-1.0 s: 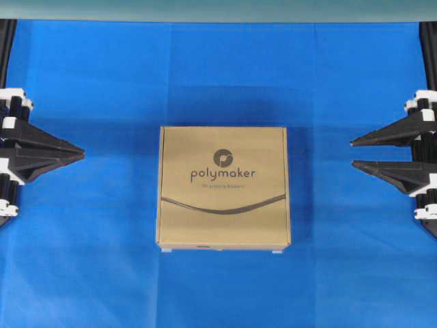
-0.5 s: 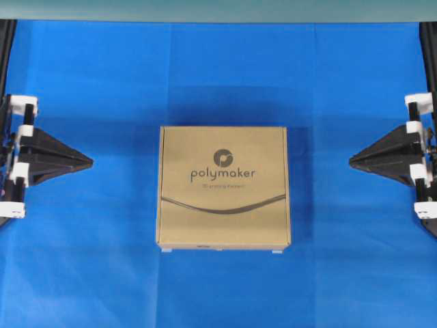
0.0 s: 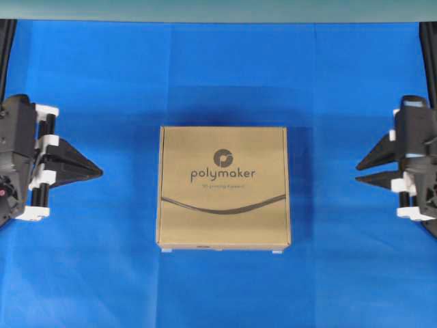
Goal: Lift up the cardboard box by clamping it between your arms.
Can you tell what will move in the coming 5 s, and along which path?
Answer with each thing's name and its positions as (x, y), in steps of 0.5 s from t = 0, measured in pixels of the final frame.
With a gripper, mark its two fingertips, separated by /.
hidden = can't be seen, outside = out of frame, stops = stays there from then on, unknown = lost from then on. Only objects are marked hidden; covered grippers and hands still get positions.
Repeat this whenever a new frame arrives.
brown Polymaker cardboard box: (223, 187) (223, 187) (223, 187) (223, 187) (223, 187) (223, 187) (227, 172) (231, 157) (234, 144) (237, 136) (237, 134)
left gripper: (102, 171)/(102, 174) (114, 163)/(115, 200) (129, 162)/(132, 199) (155, 163)/(158, 200) (162, 163)/(162, 200) (162, 163)/(162, 200) (155, 144)/(154, 186) (149, 124)/(147, 171) (144, 106)/(140, 158) (144, 95)/(140, 149) (149, 92)/(145, 143)
right gripper: (356, 168)/(355, 178) (355, 159)/(354, 190) (335, 161)/(335, 196) (304, 162)/(304, 197) (286, 165)/(287, 201) (285, 165)/(286, 201) (300, 145)/(301, 187) (314, 126)/(316, 172) (327, 108)/(329, 159) (333, 99)/(335, 152) (330, 99)/(331, 151)

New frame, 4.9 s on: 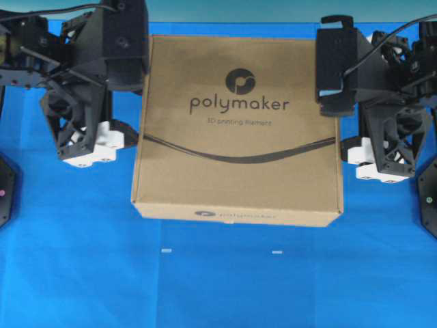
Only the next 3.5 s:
brown Polymaker cardboard box: (238, 131) (232, 148) (228, 164) (226, 175) (224, 182) stops
left gripper: (148, 87)/(144, 139) (154, 112)/(151, 157) (159, 134)/(157, 174) (162, 147)/(160, 185) (163, 156)/(162, 193) (155, 158)/(154, 195) (142, 157)/(142, 193) (129, 156)/(129, 192)
right gripper: (335, 94)/(335, 148) (314, 119)/(314, 165) (299, 139)/(299, 180) (291, 152)/(291, 190) (287, 160)/(287, 197) (296, 162)/(296, 198) (311, 162)/(311, 198) (326, 161)/(326, 197)

